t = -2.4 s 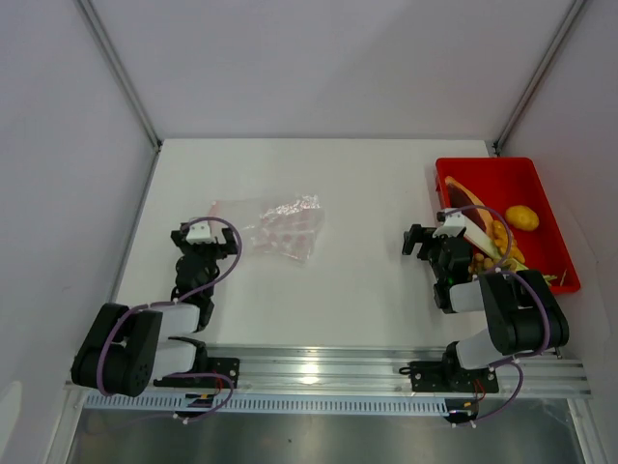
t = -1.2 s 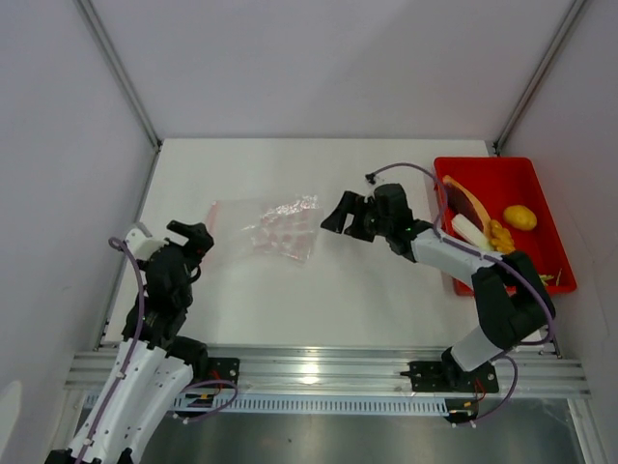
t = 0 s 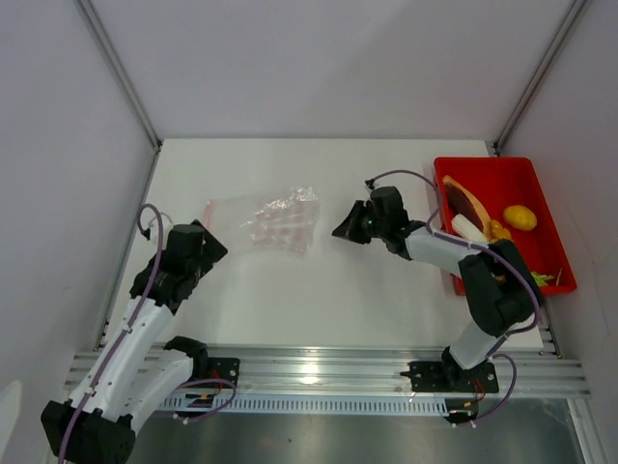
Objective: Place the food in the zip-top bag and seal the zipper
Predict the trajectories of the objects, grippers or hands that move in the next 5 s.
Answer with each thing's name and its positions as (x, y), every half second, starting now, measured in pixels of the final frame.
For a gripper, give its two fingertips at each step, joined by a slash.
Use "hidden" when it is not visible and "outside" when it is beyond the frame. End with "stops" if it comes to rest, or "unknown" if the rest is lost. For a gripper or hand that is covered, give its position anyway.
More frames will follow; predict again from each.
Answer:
clear zip-top bag: (263, 225) (261, 225) (261, 225) (263, 225) (277, 221) (285, 216) (277, 212) (275, 213) (283, 219) (291, 224) (292, 229)
robot's left gripper: (191, 270)/(217, 246) (187, 271)/(207, 244) (197, 240)/(216, 217) (203, 237)/(218, 217) (223, 236)/(232, 223) (236, 225)/(236, 225) (255, 193)/(255, 193) (271, 213)/(271, 213) (293, 227)/(293, 227) (301, 229)/(301, 229) (306, 230)/(306, 230)
robot's right gripper: (333, 234)/(333, 234) (342, 237)/(354, 238) (363, 236)/(376, 236) (366, 238)/(378, 237) (367, 238)/(379, 236) (367, 237)/(380, 236) (356, 238)/(370, 237) (332, 204)/(348, 206) (308, 202)/(325, 206) (310, 205)/(327, 209) (310, 208)/(320, 211)

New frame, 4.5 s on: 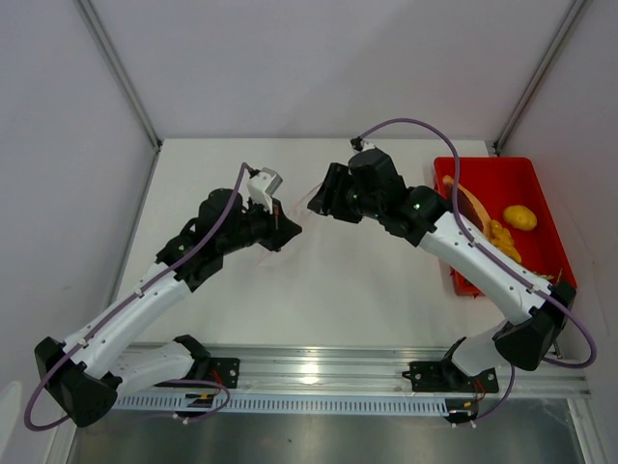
clear zip-top bag: (292, 224) (293, 230) (300, 236) (309, 264) (311, 279) (307, 279) (300, 261) (299, 250) (302, 246) (296, 253) (298, 260)
robot's left gripper: (301, 229)/(301, 229) (306, 231)/(306, 231) (313, 235)/(316, 237) (286, 231)/(302, 244) (311, 259)/(330, 274) (314, 253)/(330, 263) (315, 233)/(315, 233) (311, 227)/(311, 227) (313, 226)/(313, 226) (310, 236)/(310, 236) (311, 243)/(311, 243)
robot's right gripper: (310, 205)/(327, 209) (311, 209)/(320, 211) (316, 213)/(316, 213) (330, 238)/(330, 238) (329, 249)/(329, 249) (331, 252)/(331, 252) (350, 245)/(351, 245) (346, 246)/(366, 246) (411, 217)/(438, 229) (450, 185)/(474, 200) (471, 177)/(495, 190)

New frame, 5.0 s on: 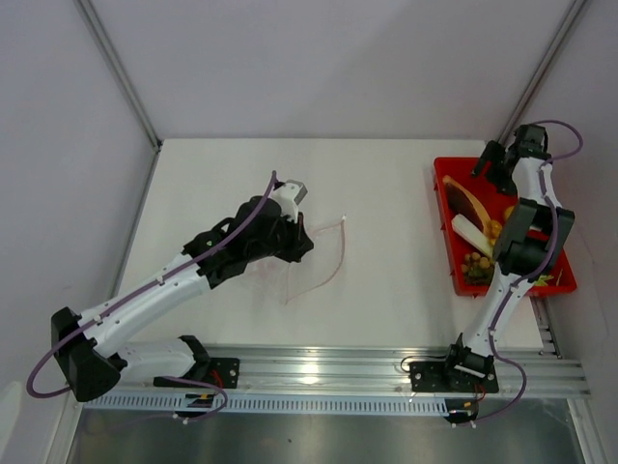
clear zip-top bag: (298, 261) (299, 265) (300, 265) (302, 264) (314, 259) (334, 256) (348, 261) stops
dark red steak with orange rind: (466, 205) (466, 205) (467, 205) (469, 199) (480, 168) (445, 152) (392, 165) (368, 172) (352, 198) (349, 214) (362, 268)
robot's left gripper: (312, 244)/(312, 244) (313, 248)/(313, 248) (315, 250)/(315, 250) (316, 252)/(316, 252) (336, 247)/(336, 247) (355, 240)/(355, 240) (360, 239)/(360, 239) (361, 243)/(361, 243) (359, 238)/(359, 238) (357, 232)/(357, 232) (355, 228)/(355, 228)
robot's right gripper: (471, 178)/(495, 191) (458, 194)/(480, 205) (467, 201)/(468, 201) (477, 195)/(477, 195) (498, 160)/(498, 160) (469, 138)/(469, 138) (404, 152)/(404, 152) (378, 155)/(378, 155) (361, 180)/(361, 180) (359, 200)/(359, 200) (356, 207)/(375, 187)

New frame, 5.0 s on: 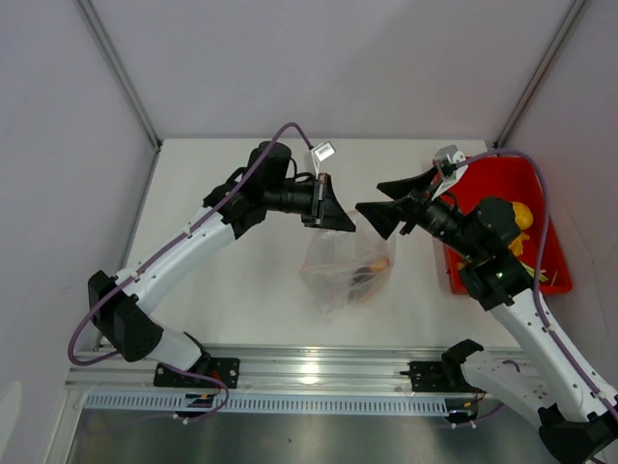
clear zip-top bag: (348, 261) (339, 250) (332, 242) (330, 244) (333, 251) (336, 250) (339, 250) stops
dark red steak with orange rind: (365, 276) (354, 267) (345, 259) (337, 259) (342, 270) (344, 268) (345, 266) stops
green and white celery stalk: (493, 252) (493, 252) (493, 252) (493, 252) (493, 252) (492, 252) (491, 252) (491, 252) (491, 252) (492, 238) (501, 195)
robot's left gripper: (355, 228)/(355, 228) (352, 221)/(352, 221) (336, 212)/(336, 212) (335, 220)/(335, 220) (339, 222)/(339, 222) (341, 222)/(341, 222) (347, 224)/(347, 224) stops
robot's right gripper: (358, 203)/(378, 185) (400, 169)/(433, 166) (445, 171)/(475, 187) (449, 210)/(480, 221) (457, 227)/(489, 231) (455, 228)/(486, 228) (452, 224)/(479, 230) (446, 223)/(473, 228) (450, 223)/(476, 227) (466, 210)/(477, 212) (509, 141)/(522, 144)

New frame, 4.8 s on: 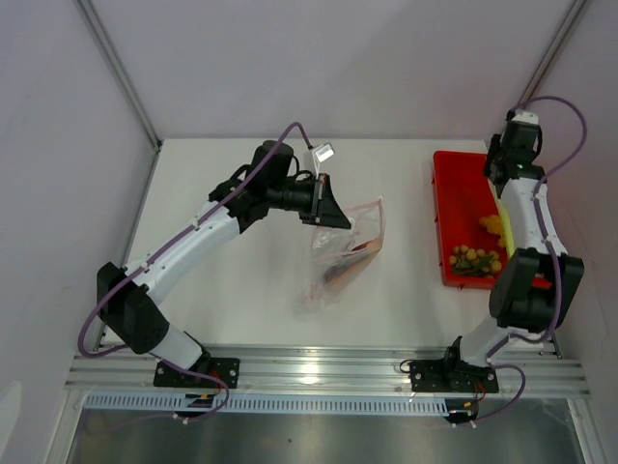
dark red steak with orange rind: (350, 263) (348, 263) (347, 263) (347, 262) (347, 260) (348, 260) (348, 259) (348, 258) (349, 258) (347, 255) (349, 246)
green and white celery stalk: (504, 211) (493, 159) (409, 143) (390, 147) (373, 148) (368, 142) (376, 135) (379, 129) (376, 130) (378, 156) (372, 186)
robot's left gripper: (350, 226)/(350, 226) (348, 226)/(348, 226) (348, 225)/(348, 225) (348, 223)/(348, 223) (348, 223)/(348, 223) (348, 224)/(348, 224) (348, 223)/(348, 223) (348, 223)/(348, 223) (349, 223)/(349, 223) (347, 219)/(347, 219) (347, 213)/(347, 213)
robot's right gripper: (494, 169)/(505, 171) (488, 111)/(500, 113) (419, 98)/(427, 99) (401, 101)/(407, 103) (395, 93)/(400, 98) (387, 92)/(393, 95) (396, 86)/(402, 90) (396, 84)/(403, 88) (398, 81)/(404, 85) (397, 108)/(402, 112) (392, 134)/(399, 138)

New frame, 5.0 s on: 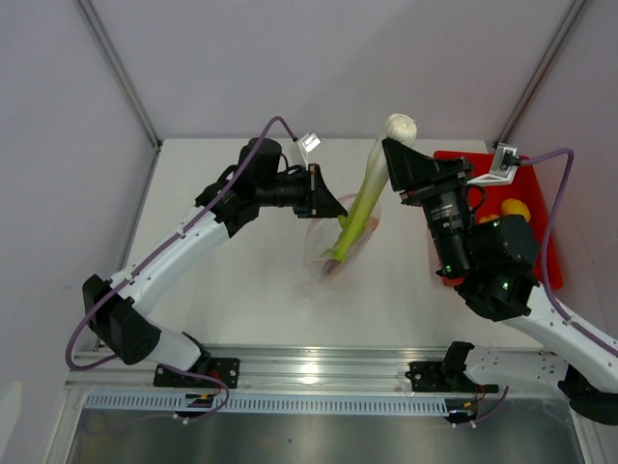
green and white celery stalk: (372, 188) (376, 174) (374, 172) (371, 174) (368, 176) (358, 205) (347, 236) (335, 269) (334, 270) stops
robot's right gripper: (388, 139)/(394, 143) (392, 124)/(398, 130) (399, 116)/(405, 122) (407, 107)/(412, 115) (389, 121)/(396, 130) (371, 160)/(378, 166) (355, 173)/(374, 183) (363, 176)/(393, 186) (379, 191)/(405, 197) (365, 219)/(384, 220) (365, 235)/(369, 234)

